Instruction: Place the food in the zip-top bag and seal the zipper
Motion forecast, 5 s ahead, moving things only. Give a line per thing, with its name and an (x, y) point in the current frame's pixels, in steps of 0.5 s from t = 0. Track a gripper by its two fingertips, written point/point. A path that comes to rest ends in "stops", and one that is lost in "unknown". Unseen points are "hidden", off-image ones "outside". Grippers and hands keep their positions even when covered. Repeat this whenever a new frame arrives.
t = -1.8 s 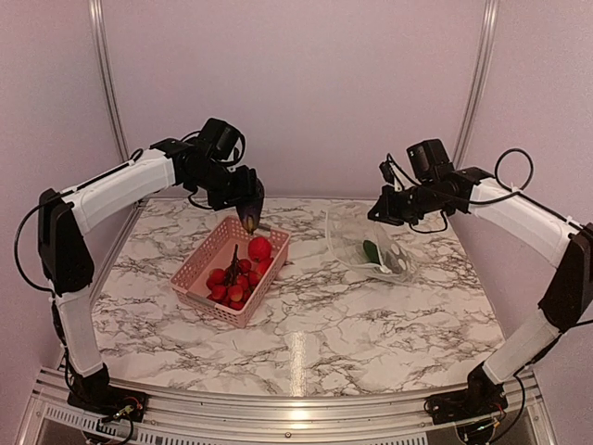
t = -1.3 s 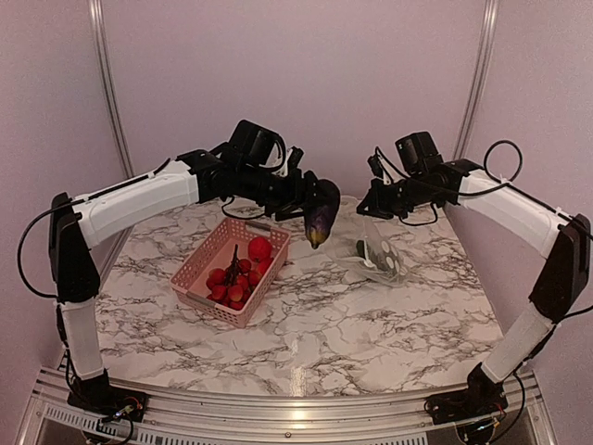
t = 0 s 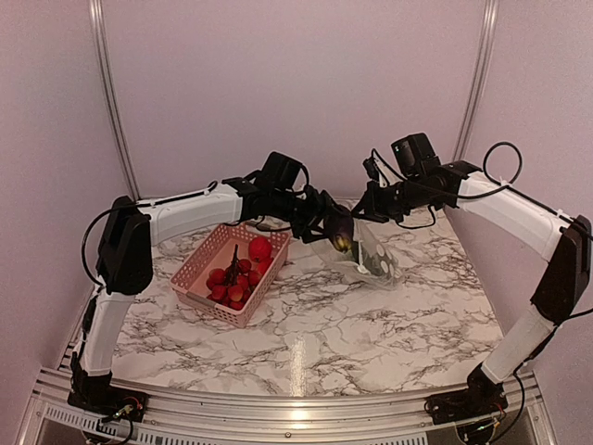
purple eggplant: (339, 228) (346, 239) (351, 250) (350, 253) (348, 253) (346, 252) stops
clear zip-top bag: (358, 245) (355, 247) (353, 249) (349, 249) (345, 247) stops
robot's left gripper: (330, 235)/(345, 217) (337, 241)/(351, 222) (341, 246)/(360, 224) (335, 235)/(356, 214) (320, 214)/(344, 198) (280, 204)/(310, 192) (228, 216)/(258, 205) (230, 238)/(253, 231) (238, 241)/(261, 234) (240, 246)/(261, 241) (219, 218)/(238, 216)

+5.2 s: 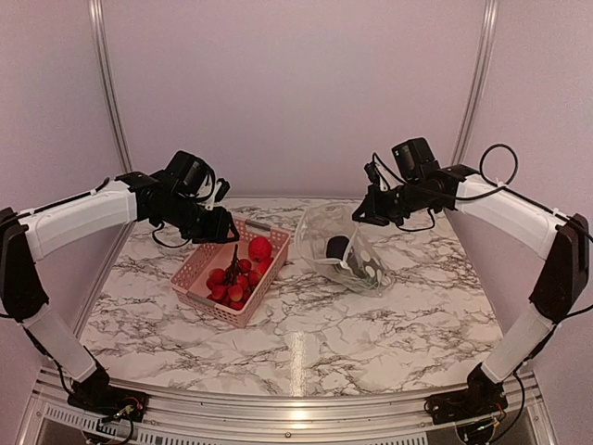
bunch of red lychees: (233, 281) (233, 281) (233, 282) (238, 274) (261, 225) (303, 192) (331, 203) (340, 222) (349, 242) (350, 252) (346, 262)
robot's left gripper: (223, 238)/(238, 238) (234, 247)/(241, 247) (236, 249)/(242, 249) (238, 249)/(239, 250) (246, 191)/(247, 191) (282, 151)/(283, 150) (310, 177)/(310, 177) (319, 205)/(319, 204) (333, 204)/(334, 203) (339, 216)/(343, 213) (313, 190)/(331, 180)
robot's right gripper: (355, 217)/(355, 217) (353, 216)/(353, 216) (354, 215)/(354, 215) (354, 215)/(354, 215) (355, 215)/(355, 215) (354, 211)/(354, 211) (355, 209)/(356, 209) stops

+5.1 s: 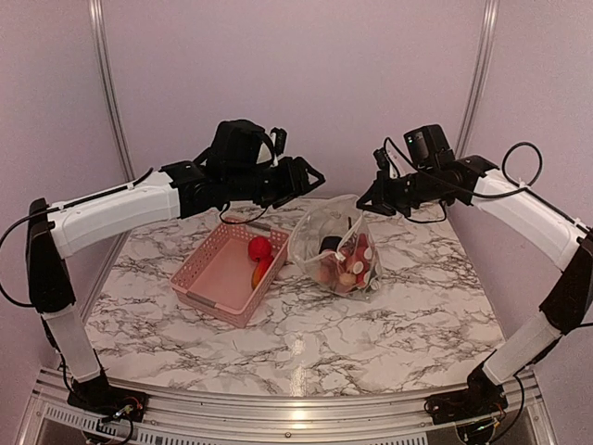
purple eggplant: (332, 253) (331, 254) (334, 255) (335, 252) (335, 253) (309, 236) (348, 232) (335, 241) stops
bunch of red lychees: (346, 263) (345, 265) (348, 270) (347, 269) (348, 270) (328, 248) (360, 254) (351, 258) stops
clear zip-top bag: (336, 248) (338, 248) (339, 252) (344, 249) (346, 249) (333, 224) (357, 231) (345, 240) stops
robot's left gripper: (304, 190)/(323, 181) (295, 255)/(312, 250) (335, 210)/(335, 210) (295, 235)/(315, 229) (305, 249)/(309, 248) (331, 196)/(331, 196) (337, 213)/(339, 212) (302, 207)/(325, 201) (234, 239)/(255, 234) (242, 267)/(261, 263) (251, 279)/(266, 277)
robot's right gripper: (357, 205)/(358, 205) (357, 207)/(357, 207) (361, 212)/(361, 212) (366, 207)/(366, 207) (365, 207)/(366, 207) (367, 207)/(367, 207) (373, 202)/(373, 202) (368, 217)/(368, 217) (366, 209)/(366, 209) stops

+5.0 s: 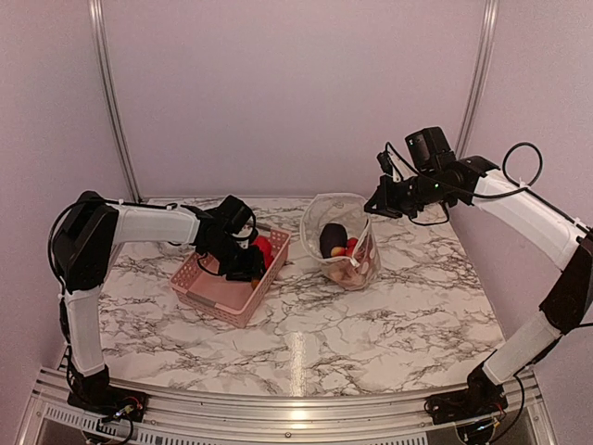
red-orange mango: (262, 273) (267, 269) (267, 269) (268, 269) (266, 258) (264, 238) (285, 212) (330, 223) (331, 229) (334, 236) (325, 241)
robot's left gripper: (251, 279)/(266, 277) (257, 275)/(265, 274) (253, 269)/(269, 267) (260, 268)/(275, 265) (259, 267)/(270, 265) (251, 243)/(262, 240) (281, 211)/(290, 206) (321, 224)/(329, 219) (322, 226)/(330, 218) (324, 237)/(336, 224) (325, 219)/(337, 207)
robot's right gripper: (365, 208)/(366, 208) (365, 209)/(365, 209) (365, 212)/(365, 212) (365, 213)/(365, 213) (364, 214)/(364, 214) (363, 214)/(363, 214) (361, 215)/(361, 215) (358, 214)/(358, 214) stops

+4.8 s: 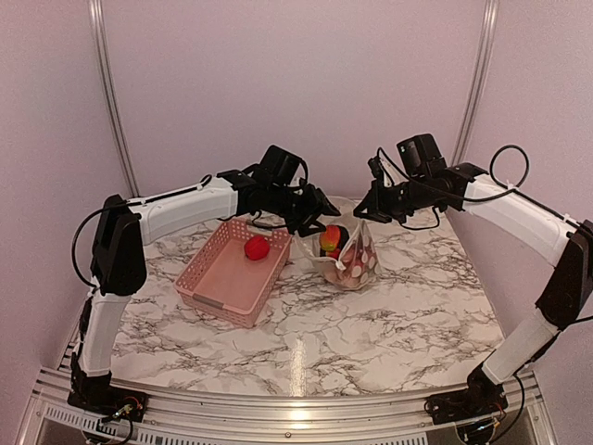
red-orange mango: (330, 239) (319, 243) (318, 244) stops
round red fruit: (257, 248) (257, 248) (257, 248) (257, 248) (257, 248) (257, 248) (259, 248) (265, 245) (298, 228) (322, 221) (328, 232)
robot's left gripper: (325, 229)/(338, 215) (297, 193)/(312, 183) (243, 205)/(262, 199) (238, 234)/(261, 231) (236, 249)/(260, 250) (242, 246)/(265, 250) (246, 245)/(267, 248) (248, 248)/(266, 250) (250, 218)/(268, 215) (314, 229)/(328, 225) (318, 237)/(334, 230)

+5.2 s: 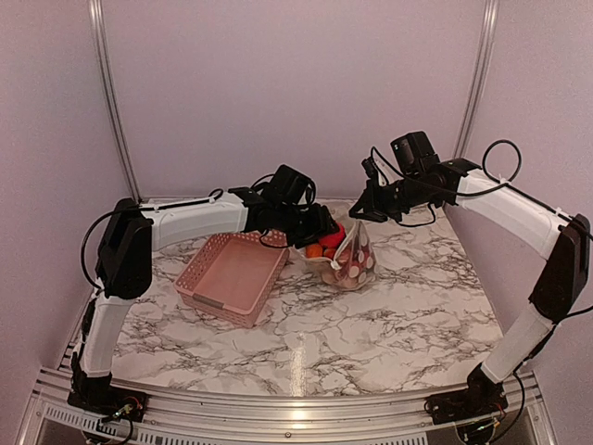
purple eggplant: hidden hidden hidden (324, 277) hidden hidden hidden hidden (333, 298) (330, 293) (332, 292)
bunch of red lychees: (347, 265) (347, 266) (349, 271) (355, 292) (354, 296) (357, 297) (357, 297) (362, 299) (367, 300) (362, 294) (362, 291)
red-orange mango: (315, 248) (314, 248) (317, 257) (326, 297) (328, 301) hidden hidden hidden (330, 281) (325, 277) (323, 276)
round red fruit: (331, 235) (334, 236) (336, 242) (339, 274) (341, 280) (344, 280) (345, 280) hidden (348, 264) (343, 257) (342, 258)
clear zip-top bag: (336, 245) (335, 246) (336, 252) (345, 278) (346, 283) (346, 283) (346, 284) (349, 284) (352, 283) (347, 276) (347, 273)
robot's left gripper: (319, 240)/(338, 231) (317, 238)/(347, 224) (277, 188)/(312, 189) (300, 207)/(316, 230) (346, 293)/(351, 320) (352, 299)/(361, 319) (363, 310)/(366, 316) (363, 291)/(363, 291) (369, 268)/(369, 268) (359, 255)/(359, 256) (360, 255)/(360, 255)
robot's right gripper: (350, 214)/(350, 214) (351, 216)/(352, 216) (356, 215)/(356, 216) (363, 237)/(363, 237) (357, 242)/(357, 242) (358, 242)/(358, 242) (360, 244)/(360, 244) (375, 231)/(385, 232) (387, 236)/(394, 235) (375, 248)/(382, 245) (368, 246)/(374, 243)

